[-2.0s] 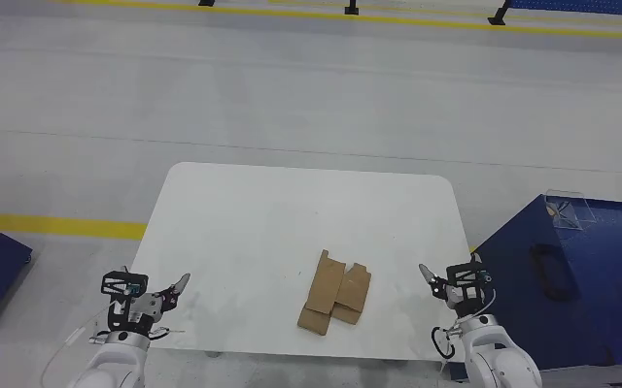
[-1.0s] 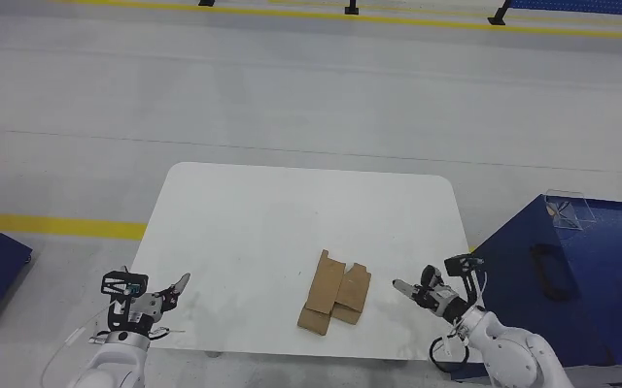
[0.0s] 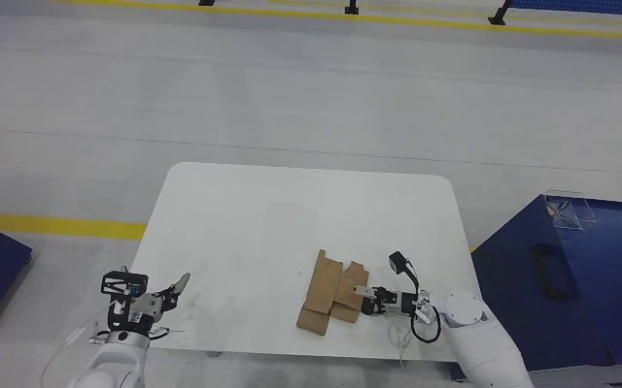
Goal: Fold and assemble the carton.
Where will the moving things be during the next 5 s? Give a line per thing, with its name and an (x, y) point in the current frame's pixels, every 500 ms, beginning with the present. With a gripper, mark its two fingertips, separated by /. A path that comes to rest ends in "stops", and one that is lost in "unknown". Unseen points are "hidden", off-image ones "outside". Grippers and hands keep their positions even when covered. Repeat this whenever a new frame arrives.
brown cardboard carton: (330, 292) (328, 292) (321, 282) (313, 267) (309, 261) (325, 255) (362, 241) (373, 204) (385, 167) (349, 245) (349, 242)
robot's right gripper: (355, 288)/(362, 304) (347, 282)/(354, 297) (340, 285)/(340, 285) (328, 262)/(327, 262) (339, 263)/(339, 262) (339, 263)/(339, 262) (430, 231)/(429, 231) (374, 202)/(373, 202) (378, 189)/(378, 189) (381, 242)/(380, 242) (379, 247)/(378, 247)

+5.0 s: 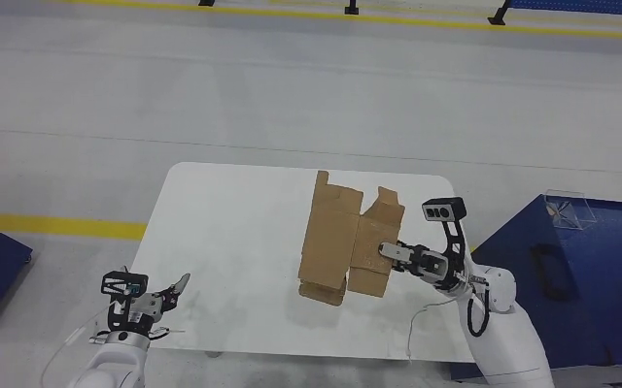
brown cardboard carton: (349, 242) (422, 190) (413, 199) (405, 218) (393, 244) (375, 257) (371, 259) (391, 243) (421, 222) (410, 274) (388, 301)
robot's right gripper: (379, 247)/(378, 247) (436, 216)/(436, 216) (474, 215)/(475, 214) (405, 254)/(405, 253) (466, 246)/(467, 245) (403, 260)/(403, 259) (402, 268)/(402, 268) (452, 256)/(450, 257) (425, 236)/(425, 236) (434, 237)/(433, 238) (393, 288)/(392, 288)

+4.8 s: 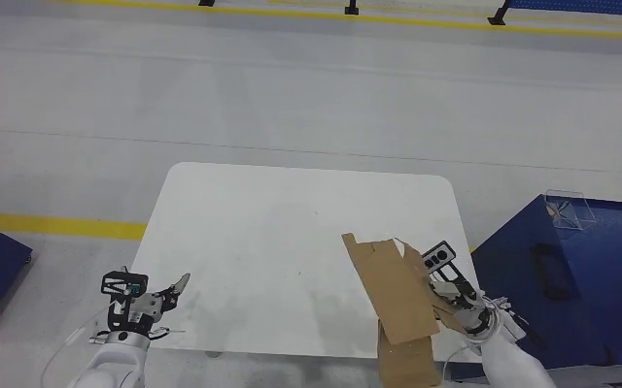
brown cardboard carton: (403, 306) (364, 295) (329, 291) (310, 314) (307, 318) (301, 309) (302, 284) (328, 261) (335, 274) (331, 280) (328, 291)
robot's left gripper: (128, 267)/(191, 275) (128, 267)/(191, 275) (225, 295)/(252, 296) (277, 316)/(285, 299) (289, 317)/(293, 302) (292, 309)/(292, 309) (291, 270)/(291, 269) (313, 255)/(313, 254) (320, 262)/(320, 261) (320, 264)/(320, 263) (269, 256)/(234, 229)
robot's right gripper: (431, 286)/(430, 287) (383, 278)/(382, 278) (351, 293)/(350, 293) (335, 310)/(335, 310) (331, 315)/(330, 316) (338, 307)/(322, 319) (388, 284)/(346, 286) (372, 295)/(341, 285) (349, 297)/(334, 289) (335, 296)/(335, 295) (347, 283)/(347, 283)

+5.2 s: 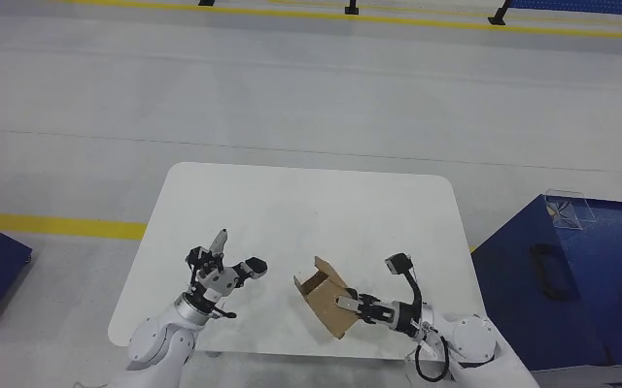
brown cardboard carton: (328, 298) (323, 312) (318, 326) (313, 339) (312, 337) (316, 329) (321, 328) (323, 326) (319, 339) (317, 341) (313, 342)
robot's left gripper: (265, 258)/(223, 229) (303, 274)/(278, 242) (313, 296)/(311, 255) (314, 292)/(310, 253) (313, 291)/(310, 253) (269, 287)/(300, 276) (260, 290)/(297, 281) (242, 293)/(293, 297) (253, 299)/(301, 322) (277, 316)/(306, 332) (295, 328)/(296, 329)
robot's right gripper: (335, 300)/(335, 300) (320, 344)/(320, 343) (322, 349)/(322, 349) (323, 349)/(323, 349) (322, 348)/(322, 348) (333, 333)/(333, 333) (333, 337)/(333, 337) (333, 335)/(334, 335) (330, 344)/(330, 344) stops

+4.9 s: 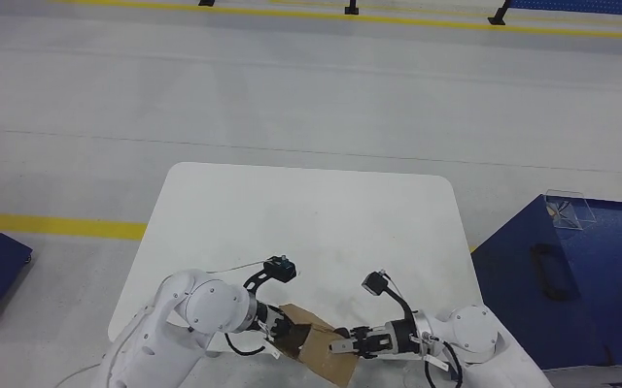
brown cardboard carton: (315, 343) (305, 338) (323, 318) (329, 297) (333, 276) (334, 263) (339, 267) (339, 266) (338, 267) (339, 269) (341, 276)
robot's left gripper: (295, 327)/(295, 328) (294, 323)/(294, 323) (309, 313)/(309, 313) (326, 297)/(326, 296) (328, 295)/(328, 294) (334, 281)/(334, 281) (340, 286)/(340, 285) (341, 285)/(341, 284) (339, 284)/(339, 283) (339, 286)/(339, 286) (341, 294)/(342, 293)
robot's right gripper: (328, 348)/(328, 348) (342, 327)/(341, 322) (383, 297)/(374, 292) (403, 268)/(401, 262) (406, 267)/(403, 260) (415, 263)/(426, 251) (378, 276)/(402, 258) (350, 295)/(375, 275) (372, 293)/(390, 270) (384, 283)/(399, 265) (382, 278)/(401, 264)

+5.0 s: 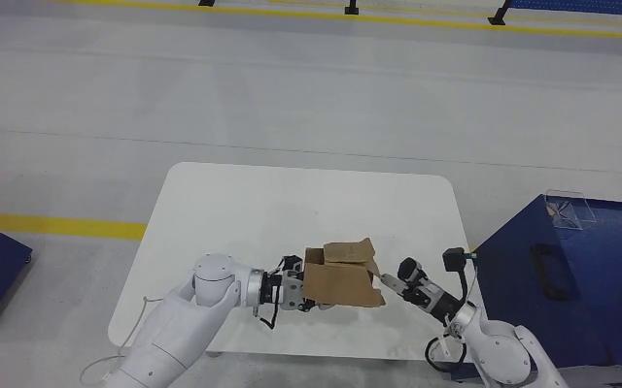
brown cardboard carton: (341, 276) (346, 284) (347, 286) (349, 287) (350, 288) (351, 285) (351, 282) (352, 280) (354, 277) (350, 273) (347, 269)
robot's left gripper: (341, 294)/(342, 293) (346, 304)/(346, 303) (345, 300)/(345, 299) (348, 304)/(349, 304) (349, 304)/(349, 304) (345, 290)/(345, 289) (345, 287)/(345, 287) (350, 292)/(351, 291) (352, 291)/(352, 291) (352, 291)/(352, 290) (345, 282)/(345, 282)
robot's right gripper: (382, 278)/(401, 264) (362, 277)/(388, 264) (389, 271)/(407, 257) (371, 280)/(392, 265) (371, 278)/(389, 265) (404, 271)/(415, 258) (386, 273)/(406, 261) (371, 272)/(391, 261) (370, 271)/(390, 260) (369, 270)/(388, 260) (391, 276)/(409, 267)

